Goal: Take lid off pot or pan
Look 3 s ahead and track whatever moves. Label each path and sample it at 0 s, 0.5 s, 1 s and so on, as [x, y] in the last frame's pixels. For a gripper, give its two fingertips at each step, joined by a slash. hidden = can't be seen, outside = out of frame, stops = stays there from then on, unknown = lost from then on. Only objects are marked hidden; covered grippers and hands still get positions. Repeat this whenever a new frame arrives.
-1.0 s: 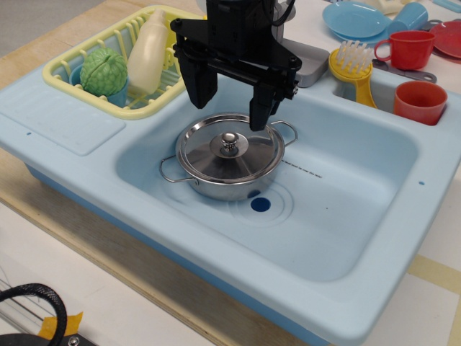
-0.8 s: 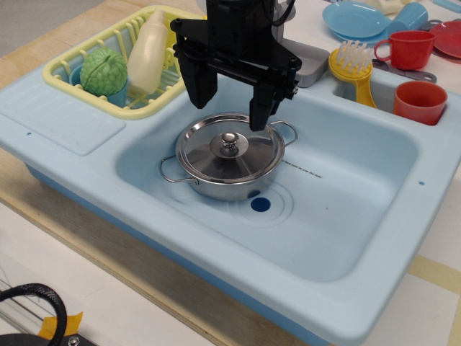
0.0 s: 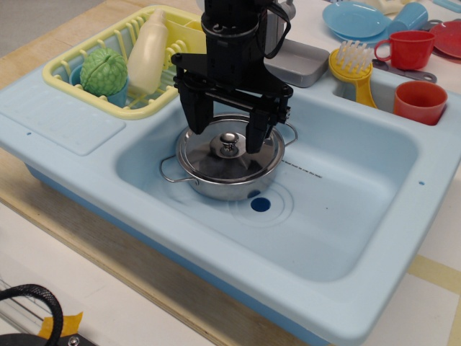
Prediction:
round steel pot lid: [230, 148] [230, 148] [230, 148] [240, 140] [280, 164] [298, 206] [300, 234]
black robot gripper: [197, 133]/[253, 152] [206, 143]/[246, 157] [218, 154]/[235, 159] [227, 145]/[247, 151] [266, 166]/[287, 173] [283, 211]/[305, 217] [283, 238]/[310, 246]

